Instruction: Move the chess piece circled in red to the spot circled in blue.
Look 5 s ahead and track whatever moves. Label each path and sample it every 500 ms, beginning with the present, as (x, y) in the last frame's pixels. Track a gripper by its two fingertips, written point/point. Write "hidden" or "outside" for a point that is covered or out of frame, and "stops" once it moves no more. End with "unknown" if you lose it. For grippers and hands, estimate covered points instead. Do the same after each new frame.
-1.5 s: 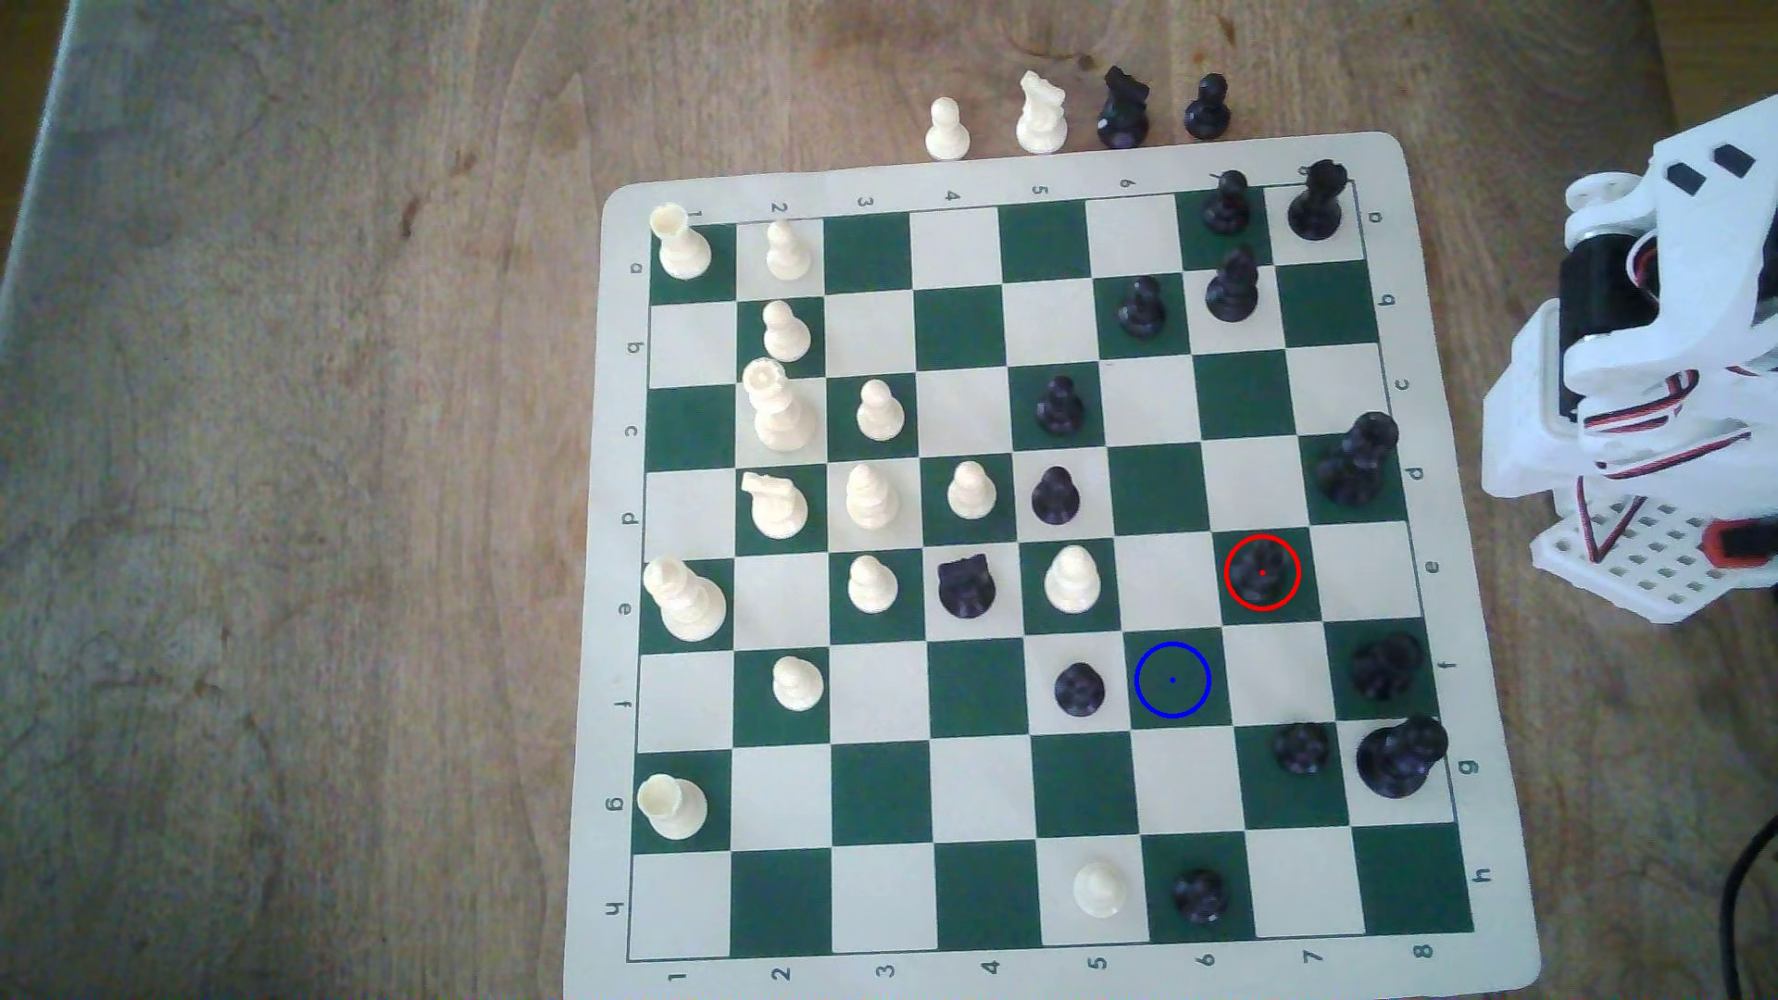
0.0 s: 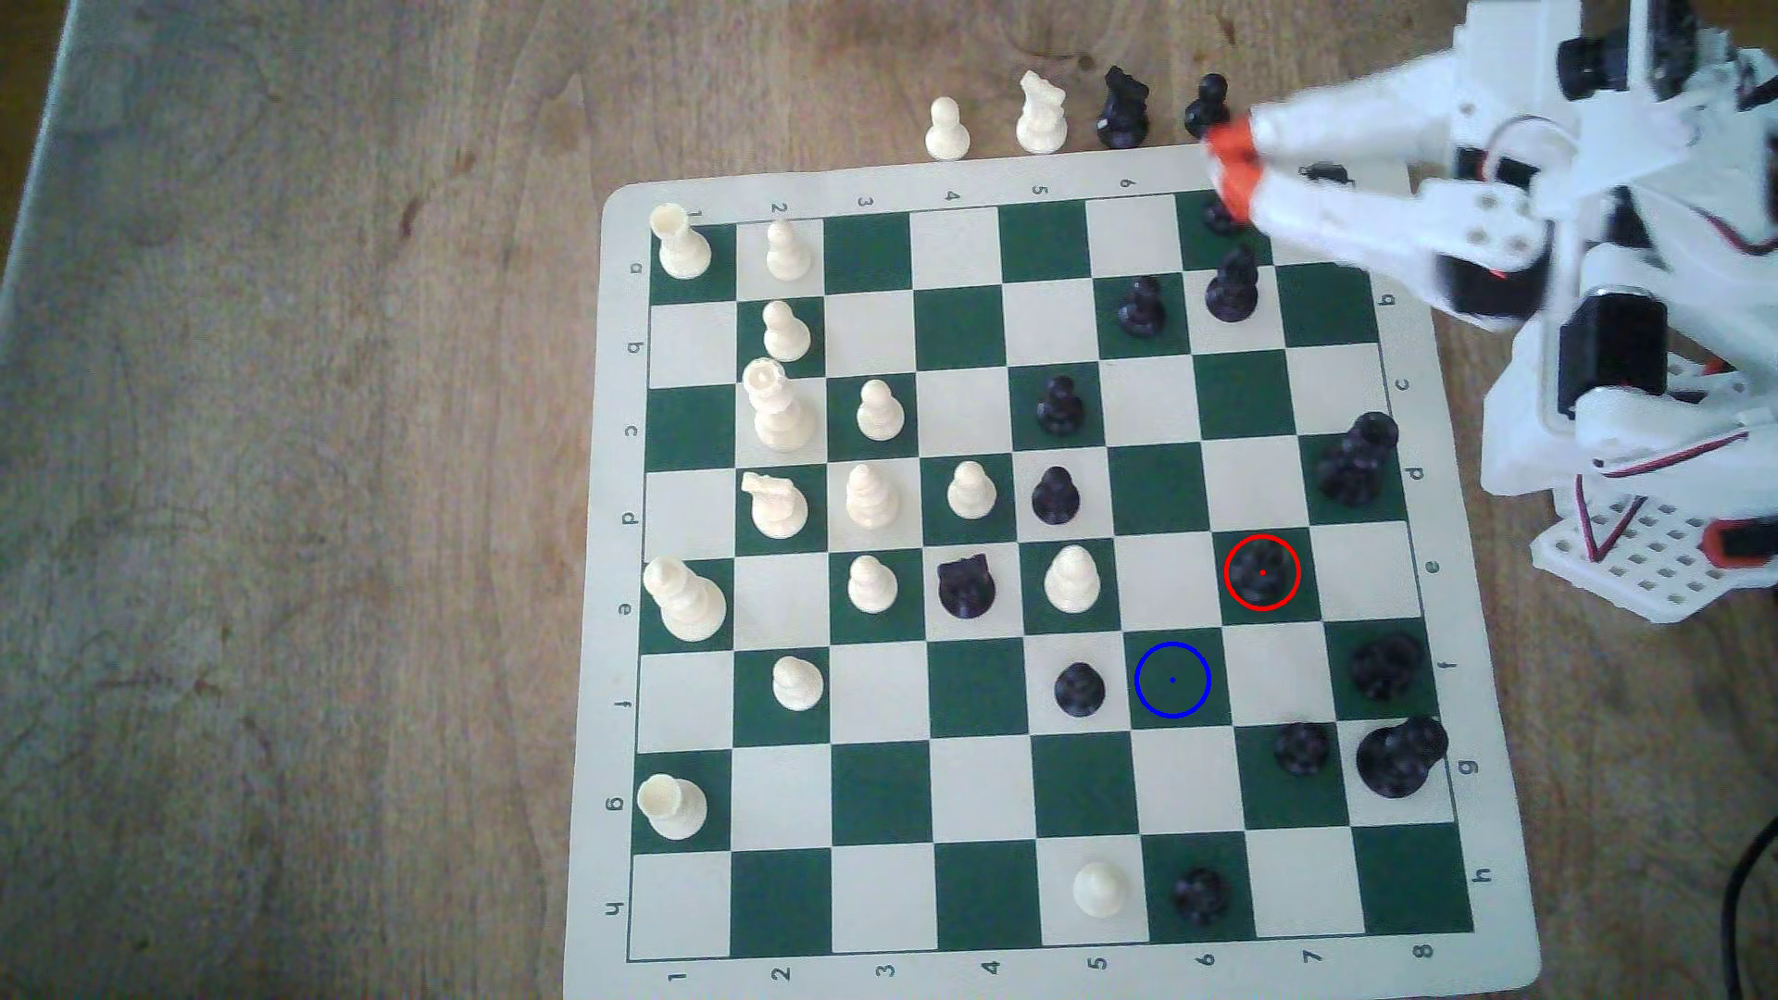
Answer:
black chess bishop: (1261, 569) (1261, 569) (1261, 569) (1261, 569) (1261, 569) (1261, 569) (1261, 569) (1261, 569) (1234, 582) (1206, 595) (1175, 677)
gripper: (1197, 231)/(1197, 230) (1323, 485)/(1323, 484) (1336, 537)/(1323, 500) (1316, 569)/(1295, 519) (1299, 574)/(1280, 531) (1287, 566)/(1270, 523) (1270, 578)/(1253, 535) (1273, 588)/(1257, 551) (1283, 592)/(1276, 575) (1244, 595)/(1236, 577) (1194, 694)/(1185, 676)

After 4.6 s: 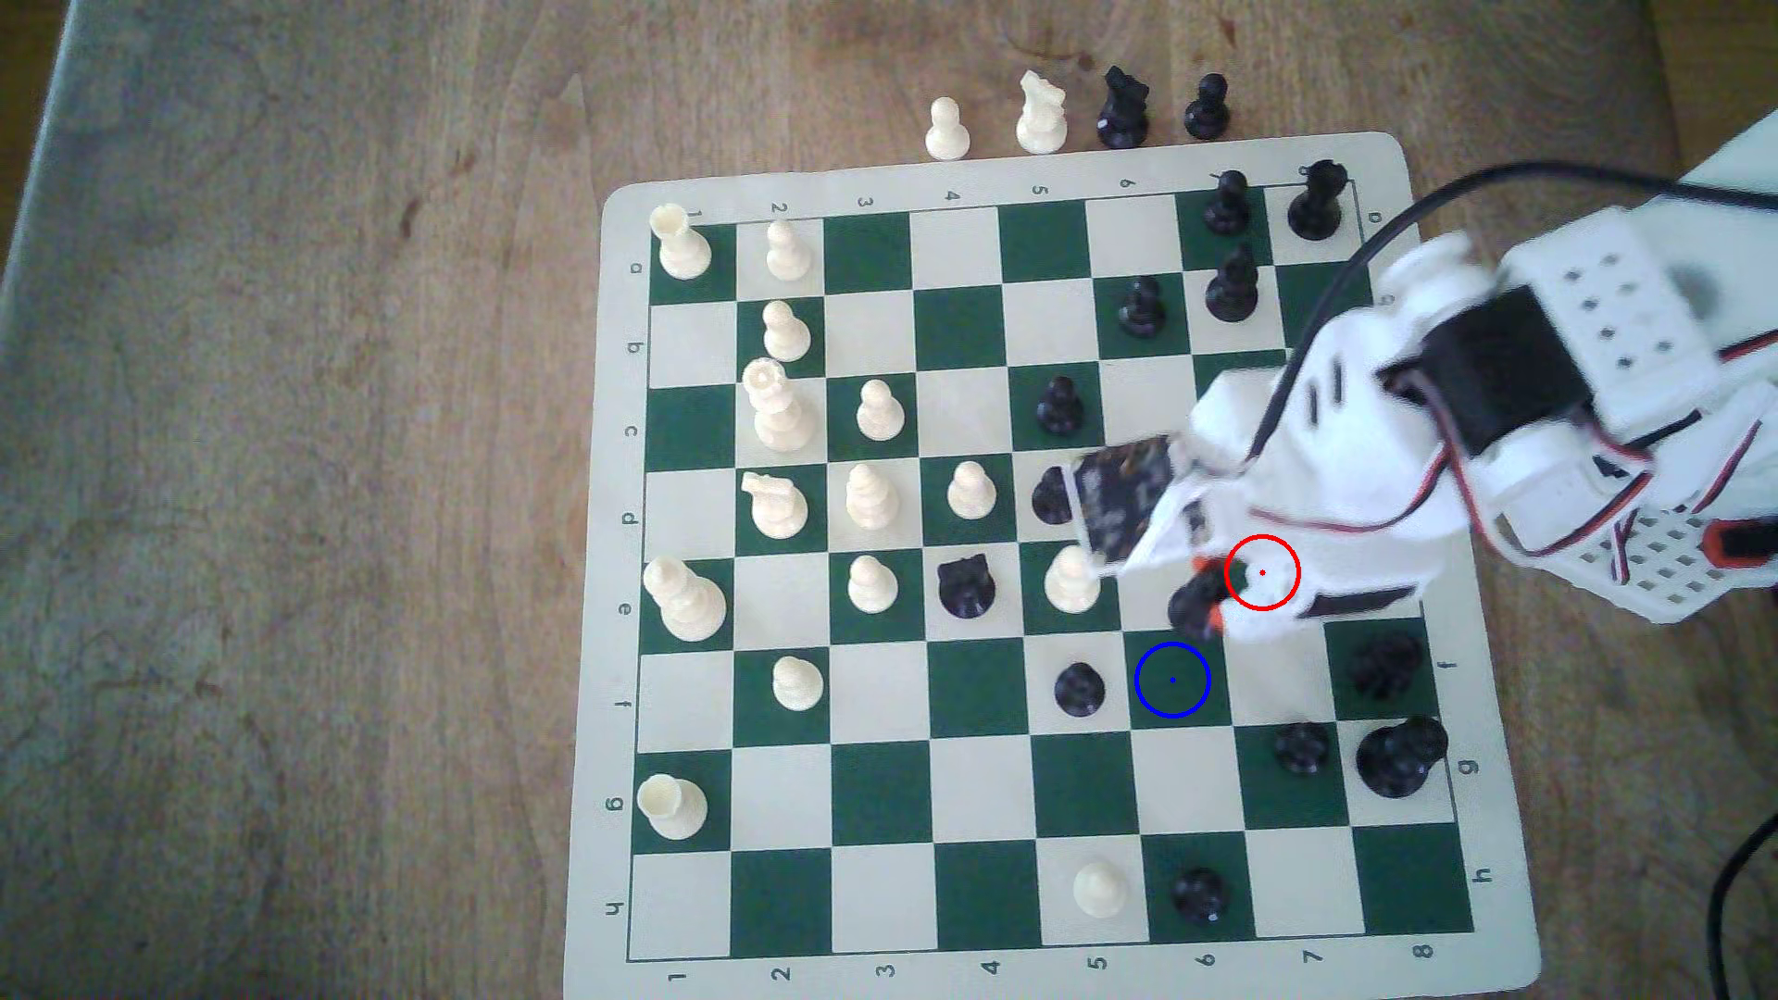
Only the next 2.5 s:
black chess bishop: (1200, 597) (1175, 678) stops
gripper: (1225, 620)/(1217, 601) (1197, 695)/(1187, 677) (1201, 695)/(1192, 678) (1198, 707)/(1189, 689) (1194, 700)/(1185, 682) (1203, 692)/(1176, 641)

